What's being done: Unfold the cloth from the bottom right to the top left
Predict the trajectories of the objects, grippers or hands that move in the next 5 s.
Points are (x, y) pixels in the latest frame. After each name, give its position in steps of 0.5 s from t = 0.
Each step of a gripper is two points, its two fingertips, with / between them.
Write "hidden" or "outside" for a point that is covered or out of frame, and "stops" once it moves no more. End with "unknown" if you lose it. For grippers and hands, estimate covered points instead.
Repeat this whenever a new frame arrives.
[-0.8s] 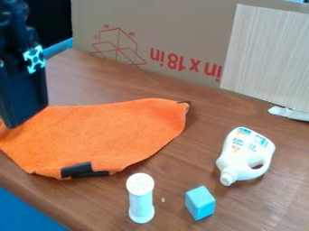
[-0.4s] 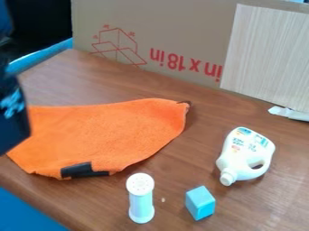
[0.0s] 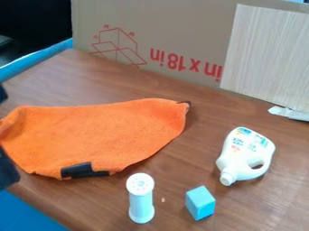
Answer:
orange cloth: (93, 136) (93, 136) (93, 136) (93, 136) (92, 137) (92, 138) (91, 131) (90, 121) (88, 110) (84, 105) (83, 107)
black robot gripper: outside (19, 210)/(28, 203) (60, 199)/(52, 190) (76, 195)/(67, 186) (78, 197)/(69, 185) (81, 200)/(70, 184) (70, 138)/(74, 130) (63, 91)/(73, 86) (62, 66)/(72, 61) (60, 50)/(70, 46) (61, 51)/(72, 48)

